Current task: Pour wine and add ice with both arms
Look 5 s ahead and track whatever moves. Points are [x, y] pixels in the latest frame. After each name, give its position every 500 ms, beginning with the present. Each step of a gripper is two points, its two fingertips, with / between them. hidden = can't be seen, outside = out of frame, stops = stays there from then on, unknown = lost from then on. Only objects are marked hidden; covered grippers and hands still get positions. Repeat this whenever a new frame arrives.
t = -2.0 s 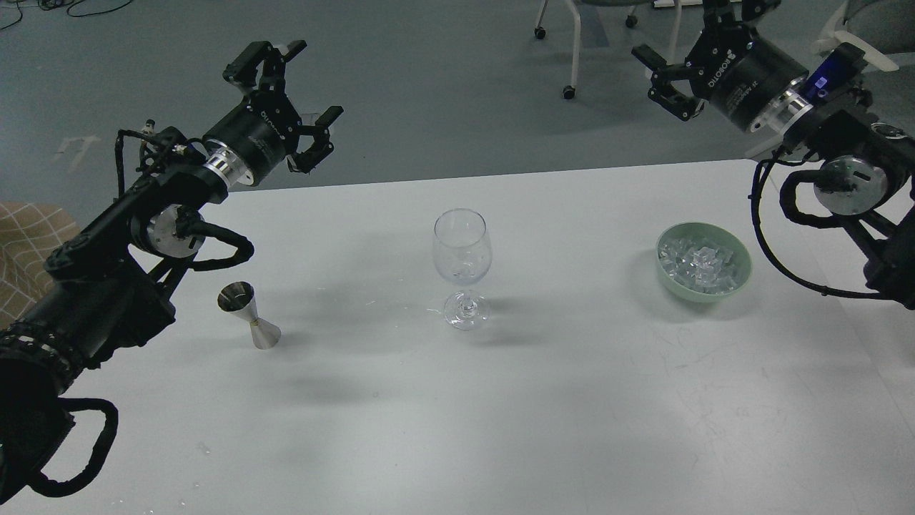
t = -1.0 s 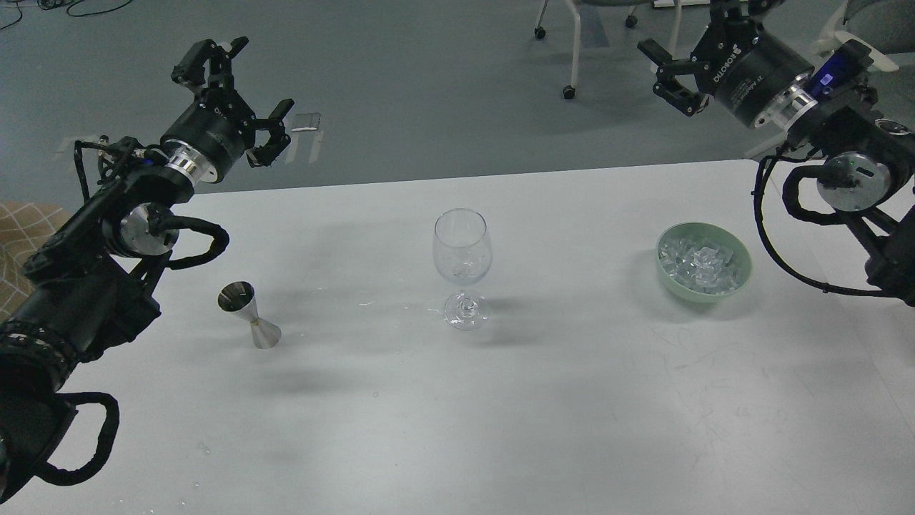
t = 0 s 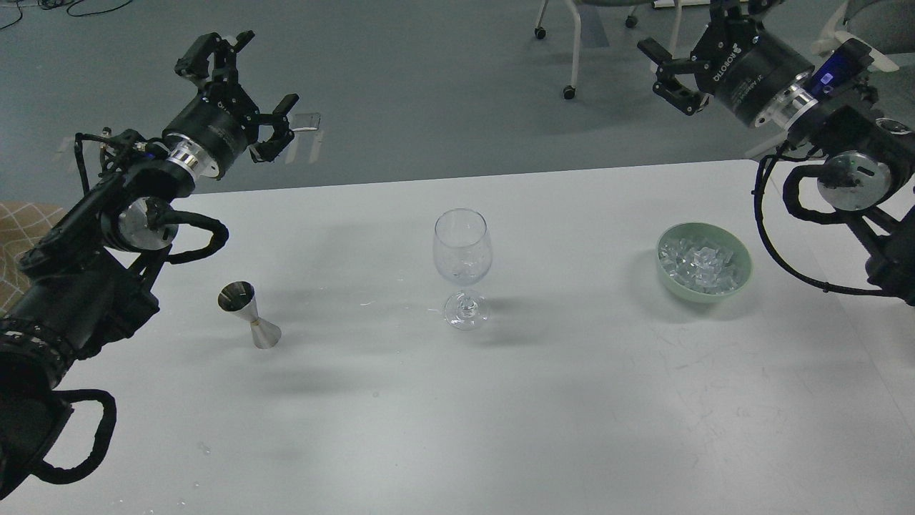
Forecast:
robot's left gripper: [249, 35]/[291, 93] [260, 42]/[301, 100] [248, 41]/[290, 99] [161, 122]/[216, 179] [113, 225]/[172, 273] [123, 331]/[174, 375] [178, 325]/[227, 364] [210, 313]/[258, 351] [209, 304]/[258, 338] [235, 290]/[281, 323] [253, 281]/[285, 306]
robot's right gripper: outside/[644, 43] outside/[646, 45] outside/[648, 44] outside/[649, 48] outside/[648, 54] outside/[648, 58] outside/[647, 65] [684, 1]/[649, 71] [684, 5]/[649, 75] stops

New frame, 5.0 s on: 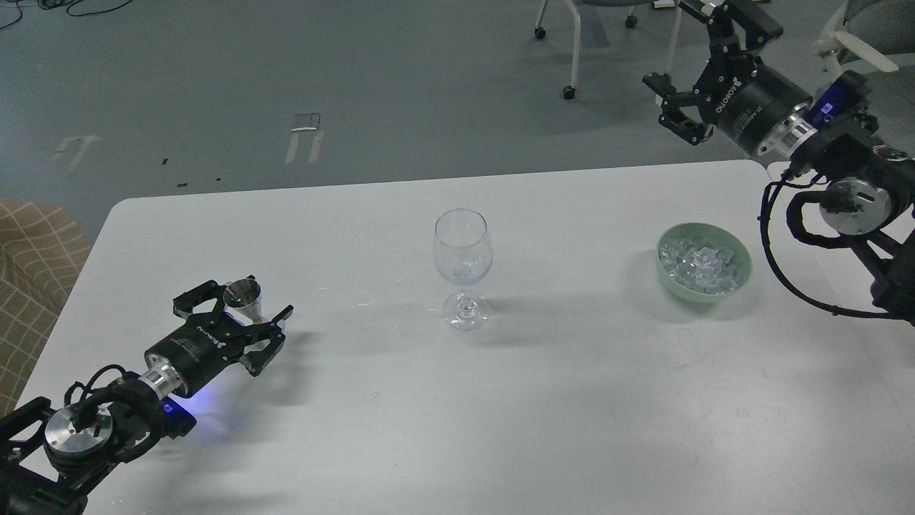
steel jigger: [252, 312] [252, 315] [250, 313] [254, 313] [256, 300] [274, 248] [304, 212] [346, 187] [371, 179] [390, 174] [398, 173]
robot's left gripper: [253, 281]/[286, 306] [259, 288]/[283, 307] [260, 294]/[275, 305] [263, 296]/[272, 303] [268, 287]/[269, 287] [283, 246]/[284, 247] [321, 187]/[322, 188] [366, 178]/[367, 180] [399, 168]/[400, 170] [415, 164]/[415, 166] [419, 163]/[420, 165]

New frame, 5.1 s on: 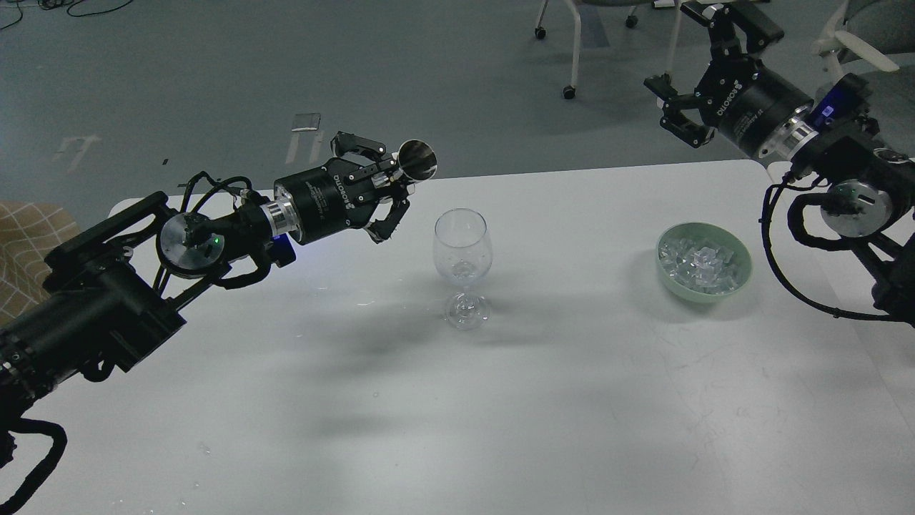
steel jigger: [399, 173] [409, 177] [412, 180] [414, 183] [412, 185] [416, 187] [416, 183] [422, 183] [428, 180] [431, 172] [405, 182]
robot's left gripper: [422, 166]/[423, 168] [432, 167]/[433, 169] [435, 169]/[435, 171] [437, 174]/[437, 176] [433, 175]/[433, 177] [436, 177]/[436, 179] [433, 172]/[433, 174] [439, 171]/[439, 173] [439, 163]/[439, 164] [442, 148]/[441, 150] [434, 139]/[432, 141]

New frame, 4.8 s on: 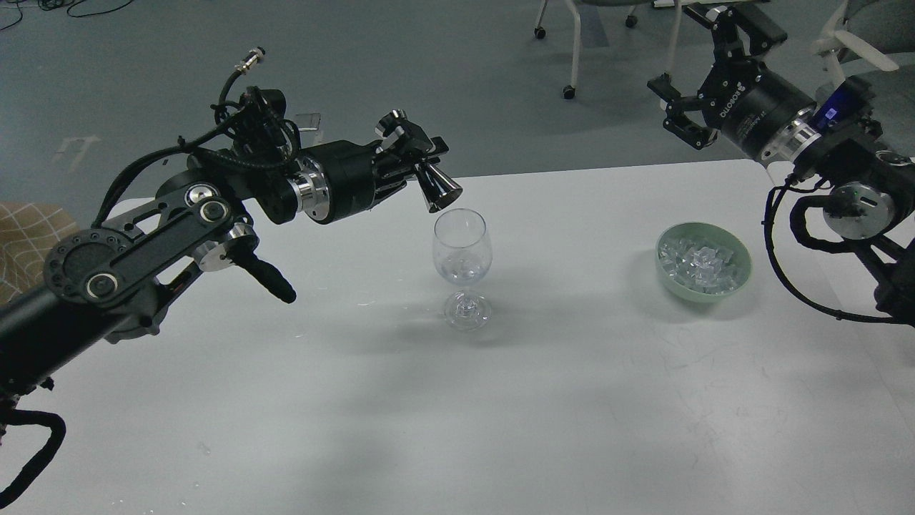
steel jigger: [427, 170] [368, 202] [308, 234] [259, 266] [252, 292] [251, 300] stops
robot's left gripper: [440, 148]/[439, 150] [392, 139]/[392, 143] [274, 189]/[279, 193] [271, 249]/[279, 254] [255, 270]/[272, 282] [257, 271]/[275, 283] [253, 273]/[278, 291] [236, 272]/[283, 305] [225, 278]/[274, 313] [174, 300]/[227, 335] [63, 241]/[129, 276]
robot's right gripper: [688, 14]/[653, 83] [689, 15]/[654, 83] [688, 21]/[654, 88] [688, 27]/[654, 94] stops

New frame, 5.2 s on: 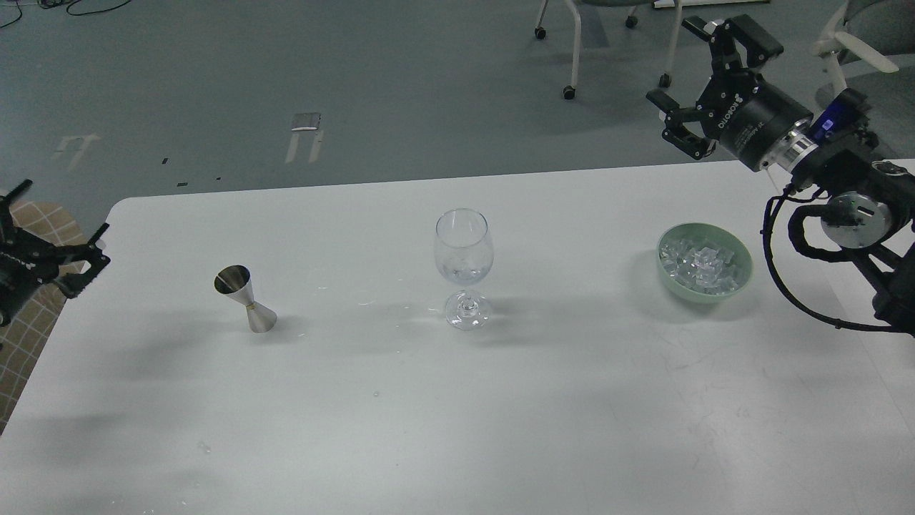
robot's left gripper: [28, 182]/[100, 222] [68, 42]/[141, 92] [193, 24]/[239, 82] [258, 29]/[302, 85] [268, 36]/[309, 91] stops
robot's right gripper: [687, 27]/[653, 94] [690, 21]/[655, 89] [730, 12]/[710, 79] [726, 98]/[755, 122] [722, 213]/[771, 203] [696, 247]/[745, 226] [682, 263]/[727, 241] [686, 265]/[719, 248] [685, 265]/[716, 248] [686, 265]/[713, 251] [695, 262]/[699, 260]

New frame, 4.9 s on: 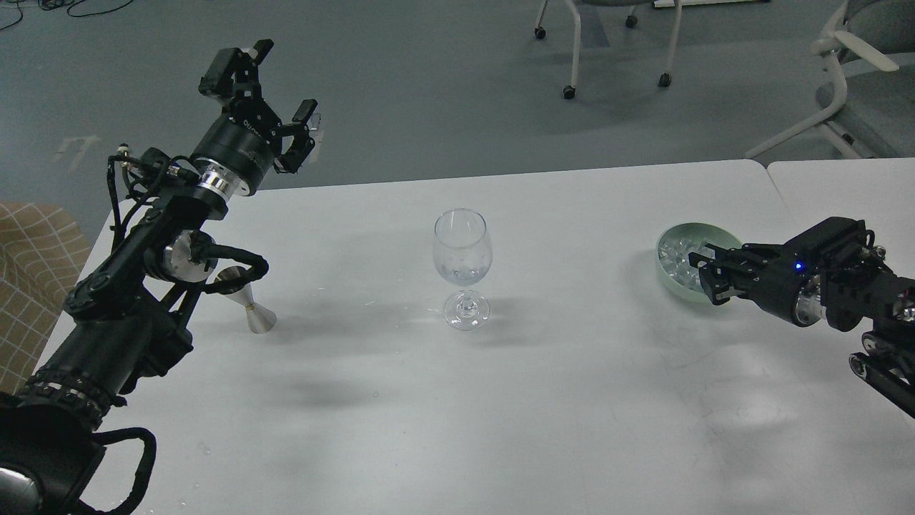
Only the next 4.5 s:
clear ice cube: [705, 255] [706, 202] [637, 122] [548, 157] [475, 193] [458, 207] [456, 209] [460, 250] [462, 267] [462, 267]
robot's right gripper: [693, 262]/[700, 259] [695, 217]/[695, 217] [631, 133]/[631, 133] [510, 151]/[510, 151] [468, 205]/[468, 205] [447, 223]/[451, 216] [444, 227]/[453, 213] [435, 234]/[451, 208] [446, 127]/[489, 94] outside

